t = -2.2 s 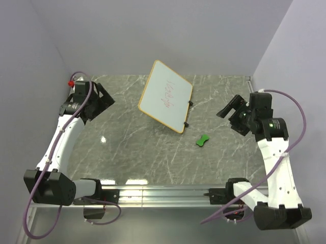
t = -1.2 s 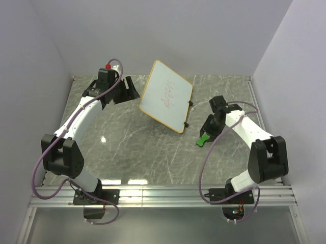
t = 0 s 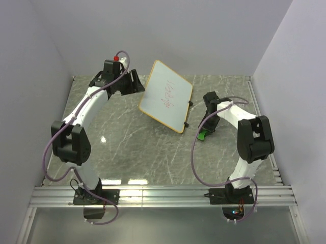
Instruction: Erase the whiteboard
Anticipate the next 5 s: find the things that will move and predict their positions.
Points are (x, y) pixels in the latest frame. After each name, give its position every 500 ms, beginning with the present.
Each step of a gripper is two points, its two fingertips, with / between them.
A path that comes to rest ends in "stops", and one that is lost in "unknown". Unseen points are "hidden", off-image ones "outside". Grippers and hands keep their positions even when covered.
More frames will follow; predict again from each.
green and black eraser: (203, 134) (191, 110) (171, 85) (170, 83) (173, 88) (166, 109) (167, 98) (172, 81) (170, 81) (169, 84) (171, 82)
robot's left gripper: (135, 91)/(144, 89) (154, 88)/(155, 88) (156, 89)/(156, 89) (157, 90)/(157, 90) (157, 91)/(157, 91) (157, 91)/(157, 91) (156, 91)/(157, 91) (156, 92)/(157, 92) (156, 93)/(156, 93) stops
robot's right gripper: (201, 133)/(205, 135) (199, 120)/(203, 122) (171, 80)/(174, 83) (168, 81)/(171, 84) (175, 82)/(178, 85) (160, 112)/(164, 113) (160, 101)/(163, 104) (176, 75)/(178, 78) (162, 78)/(165, 81) (171, 80)/(174, 83) (170, 79)/(172, 81)

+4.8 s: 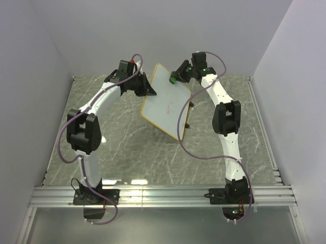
green and black eraser: (173, 79) (168, 87) (166, 90) (170, 87) (161, 96) (174, 93) (169, 110) (166, 106) (171, 100) (172, 105) (159, 99)
robot's right gripper: (171, 77)/(173, 79) (164, 87)/(167, 89) (162, 87)/(165, 88) (171, 87)/(174, 88) (156, 97)/(160, 97) (173, 89)/(176, 91) (167, 112)/(171, 112) (162, 106)/(165, 106) (169, 101)/(172, 102) (171, 105)/(174, 106) (156, 100)/(159, 101)

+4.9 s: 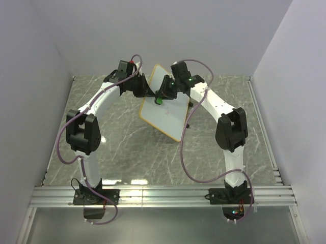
green and black eraser: (158, 99) (159, 101) (170, 108) (185, 121) (175, 131) (167, 121) (160, 108) (172, 113) (176, 104) (175, 107) (168, 109)
robot's right gripper: (156, 98)/(159, 99) (158, 102)/(160, 104) (172, 111)/(175, 113) (183, 119)/(186, 121) (173, 129)/(176, 131) (167, 120)/(170, 121) (158, 104)/(160, 106) (171, 111)/(174, 114) (176, 103)/(179, 105) (176, 102)/(179, 104) (166, 106)/(169, 108)

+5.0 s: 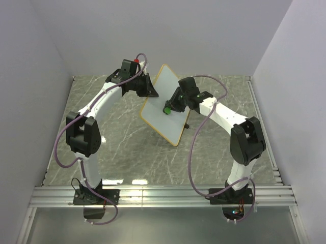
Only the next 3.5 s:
green and black eraser: (167, 109) (187, 118) (202, 128) stops
robot's left gripper: (157, 96)/(158, 96) (159, 96)/(159, 96) (160, 95)/(161, 95) (155, 104)/(161, 103) (150, 96)/(164, 94) (126, 89)/(141, 85) (102, 104)/(118, 98) (105, 107)/(121, 101)
robot's right gripper: (166, 106)/(169, 108) (185, 116)/(188, 119) (200, 130)/(215, 138) (201, 139)/(216, 146) (202, 133)/(217, 141) (206, 110)/(221, 120) (214, 113)/(227, 122) (212, 121)/(227, 128)

